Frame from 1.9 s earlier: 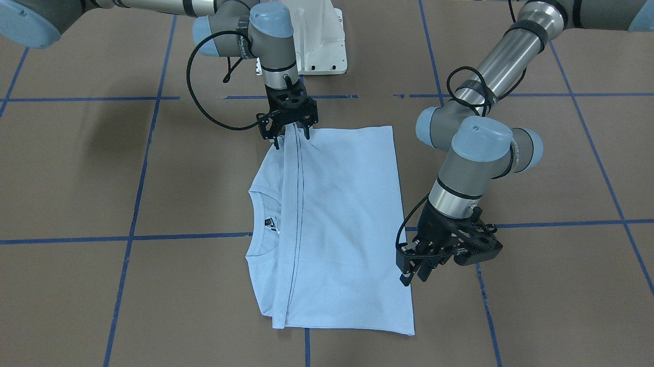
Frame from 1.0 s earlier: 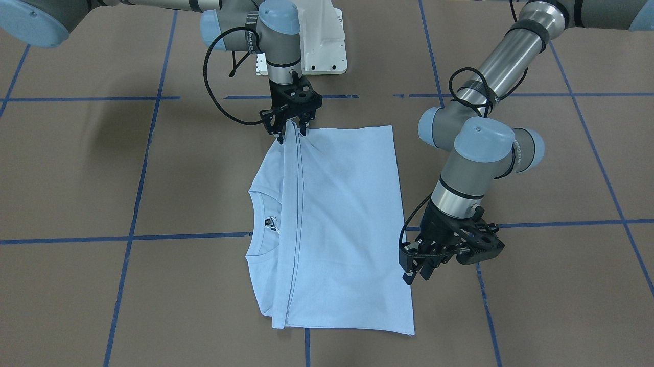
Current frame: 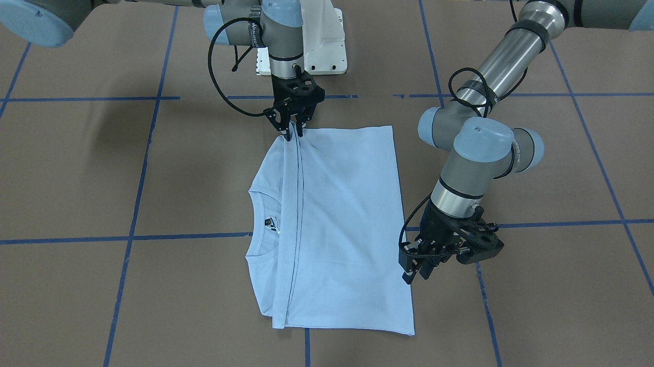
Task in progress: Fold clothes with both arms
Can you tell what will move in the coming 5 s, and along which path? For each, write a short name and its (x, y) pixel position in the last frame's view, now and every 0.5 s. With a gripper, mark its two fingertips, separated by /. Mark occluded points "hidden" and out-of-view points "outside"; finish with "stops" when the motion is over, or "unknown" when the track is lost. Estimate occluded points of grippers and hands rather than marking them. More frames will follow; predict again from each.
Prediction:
robot's left gripper: (423, 278)/(407, 282) (421, 277)/(405, 281) (416, 275)/(400, 279) (413, 274)/(397, 279) (412, 274)/(396, 278) (408, 269)/(392, 273) stops
robot's right gripper: (301, 135)/(286, 140) (289, 140)/(289, 140) (269, 136)/(269, 136) (260, 136)/(251, 138) (248, 131)/(229, 136) (272, 157)/(251, 162) (282, 170)/(261, 174) (280, 171)/(269, 174) (274, 169)/(274, 169) (265, 172)/(265, 172) (256, 167)/(252, 168)

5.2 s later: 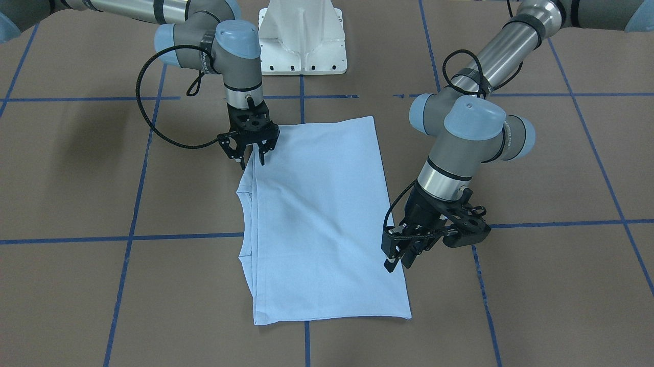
robot's left gripper: (405, 267)/(388, 270) (405, 267)/(388, 270) (400, 260)/(384, 263) (403, 245)/(387, 247) stops
robot's right gripper: (258, 165)/(247, 167) (269, 161)/(243, 163) (274, 157)/(253, 149) (275, 156)/(255, 144) (275, 157)/(256, 143) (276, 156)/(256, 142) (275, 155)/(257, 142) (273, 153)/(260, 144) (275, 148)/(262, 141) (270, 143)/(270, 142) (269, 142)/(268, 142)

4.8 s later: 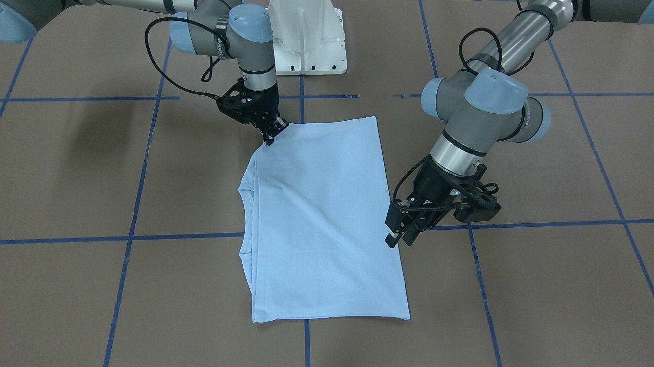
light blue T-shirt: (322, 222) (319, 219) (316, 216) (315, 213) (314, 212) (314, 211) (314, 211) (313, 210) (307, 194) (300, 178) (299, 182)
robot's left gripper: (406, 244)/(389, 246) (396, 232)/(381, 235) (364, 155)/(350, 157) (367, 125)/(354, 127) (370, 117)/(355, 121) (368, 112)/(353, 117) (366, 112)/(353, 116) (359, 114)/(358, 114) (344, 88)/(344, 88) (326, 63)/(326, 63) (331, 91)/(331, 91)
robot's right gripper: (270, 143)/(269, 143) (265, 138)/(265, 137) (264, 132)/(263, 132) (262, 129)/(262, 128) (262, 128)/(262, 128) (262, 128)/(262, 128) (263, 128)/(262, 127) (263, 128)/(262, 127) (256, 107)/(255, 106) (251, 91)/(251, 91) (247, 129)/(247, 129)

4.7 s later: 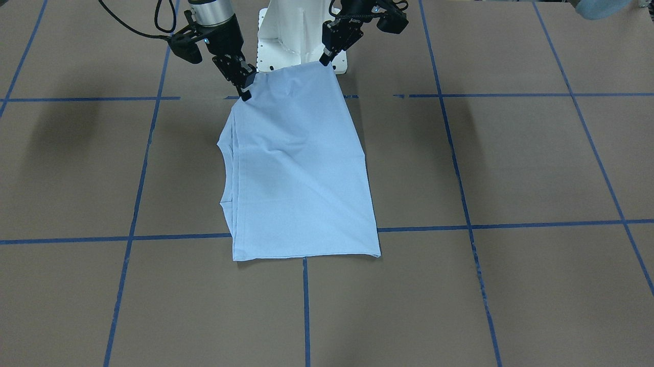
light blue T-shirt: (297, 171) (300, 188) (301, 200) (303, 208) (303, 213) (303, 216) stops
robot's left gripper: (323, 67)/(323, 67) (339, 111)/(339, 111) (352, 150)/(351, 150) (363, 207)/(363, 207) (410, 283)/(393, 287) (421, 258)/(388, 258) (525, 255)/(485, 245) outside outside outside outside
robot's right gripper: (247, 101)/(246, 101) (248, 149)/(247, 148) (253, 200)/(252, 199) (256, 226)/(255, 225) (240, 281)/(221, 269) (211, 282)/(179, 269) (80, 291)/(37, 290) outside outside outside outside

